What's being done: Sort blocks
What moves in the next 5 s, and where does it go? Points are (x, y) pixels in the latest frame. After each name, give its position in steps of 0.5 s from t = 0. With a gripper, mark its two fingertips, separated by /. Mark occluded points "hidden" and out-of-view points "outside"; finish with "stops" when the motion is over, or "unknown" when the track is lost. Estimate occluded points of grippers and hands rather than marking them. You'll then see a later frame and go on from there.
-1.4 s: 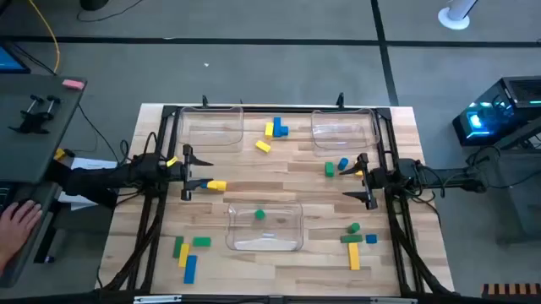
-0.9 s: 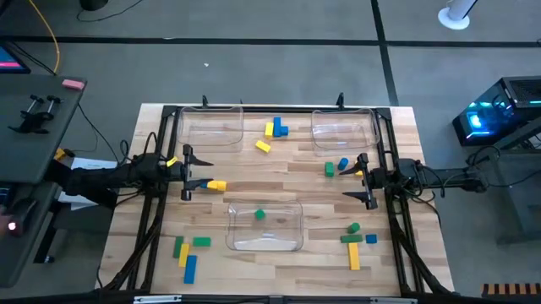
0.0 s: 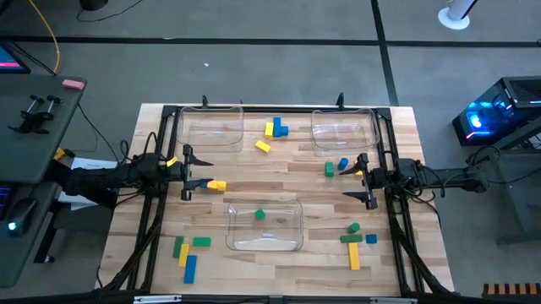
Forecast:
robot's right gripper: (343, 193)/(339, 175) (343, 193)/(339, 175) (343, 193)/(339, 175) (343, 193)/(339, 175) (370, 172)/(362, 155) (369, 184)/(352, 173) (310, 195)/(307, 194) (336, 226)/(347, 218) (360, 233)/(374, 223) (349, 230)/(363, 223) (352, 229)/(362, 225)

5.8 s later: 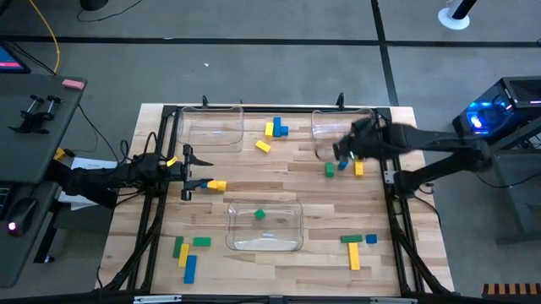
short green block: (329, 169) (329, 169) hidden hidden hidden hidden hidden (337, 146) stops
robot's right gripper: (346, 143)/(353, 141) (338, 126)/(353, 125) (324, 169)/(338, 168) (323, 177)/(338, 176) (321, 172)/(334, 172) (313, 166)/(320, 165) (337, 130)/(345, 130) (329, 138)/(345, 133) (331, 223)/(338, 209) (288, 237)/(290, 218) (258, 231)/(263, 213)

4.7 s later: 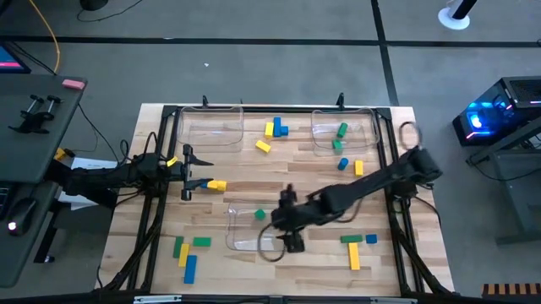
small green block: (260, 215) hidden hidden hidden hidden hidden hidden hidden hidden hidden (328, 127)
robot's right gripper: (276, 237)/(274, 217) (253, 233)/(262, 217) (253, 219)/(268, 210) (253, 220)/(268, 211) (253, 220)/(267, 211) (251, 211)/(265, 204) (253, 210)/(258, 205) (283, 148)/(291, 144) (325, 128)/(332, 125) (340, 129)/(346, 128) (333, 132)/(344, 131)

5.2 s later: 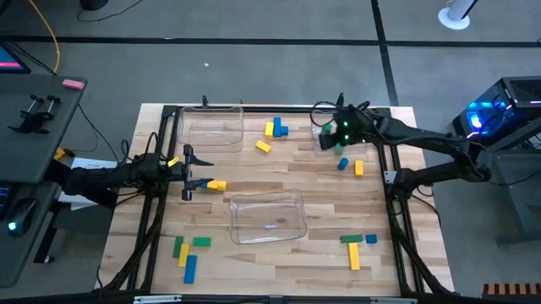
long green block: (351, 239) (351, 239) (351, 239) hidden hidden hidden hidden (331, 133) stops
robot's left gripper: (214, 166)/(214, 179) (214, 166)/(214, 179) (208, 159)/(203, 167) (210, 161)/(204, 168) (217, 164)/(212, 170) (217, 164)/(213, 169) (211, 147)/(208, 152) (222, 153)/(222, 164) (199, 225)/(197, 237) (201, 235)/(198, 248) (203, 235)/(201, 248)
robot's right gripper: (318, 141)/(327, 138) (325, 222)/(331, 215) (341, 242)/(345, 233) (344, 245)/(346, 235) (342, 246)/(343, 236) (337, 226)/(337, 221) (341, 128)/(346, 125) (331, 108)/(341, 105) (326, 118)/(335, 114) stops

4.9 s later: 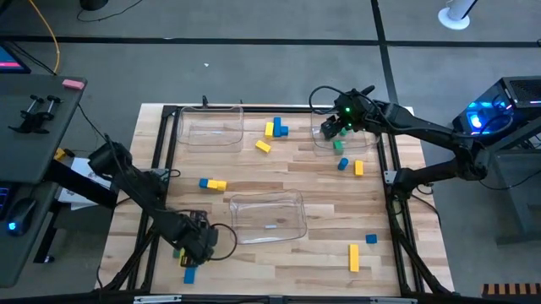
green rectangular block: hidden hidden (226, 191) (267, 155) hidden hidden hidden (343, 131) (358, 147) stops
robot's left gripper: (203, 236)/(201, 249) (203, 237)/(203, 241) (223, 180)/(223, 185) (266, 149)/(266, 154) (275, 147)/(275, 152) (275, 143)/(275, 150) (236, 142)/(239, 152) (215, 184)/(218, 192) (194, 217)/(197, 225) (175, 233)/(184, 237) (174, 239)/(184, 241)
robot's right gripper: (327, 120)/(336, 115) (326, 121)/(335, 116) (298, 140)/(303, 138) (276, 148)/(283, 148) (275, 148)/(281, 148) (277, 147)/(279, 147) (316, 129)/(318, 129) (339, 120)/(348, 118) (333, 123)/(347, 120) stops

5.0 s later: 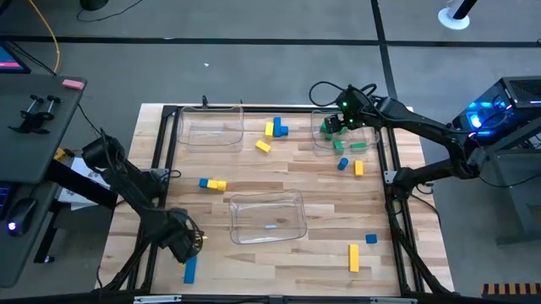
green rectangular block: hidden (178, 247) (190, 224) (219, 179) (244, 152) (268, 125) (272, 119) (271, 119) hidden (332, 132) (339, 137)
robot's left gripper: (174, 239)/(184, 241) (176, 239)/(186, 240) (188, 224)/(191, 225) (218, 145)/(220, 146) (250, 118)/(251, 118) (272, 110)/(273, 111) (271, 110)/(273, 111) (257, 99)/(263, 105) (230, 130)/(238, 137) (235, 148)/(240, 153) (237, 148)/(240, 156)
robot's right gripper: (331, 123)/(345, 120) (331, 124)/(344, 121) (329, 123)/(343, 120) (296, 137)/(301, 131) (266, 139)/(277, 128) (265, 128)/(280, 118) (271, 124)/(274, 122) (269, 127)/(272, 125) (327, 129)/(330, 127) (345, 139)/(349, 139) (337, 130)/(346, 129)

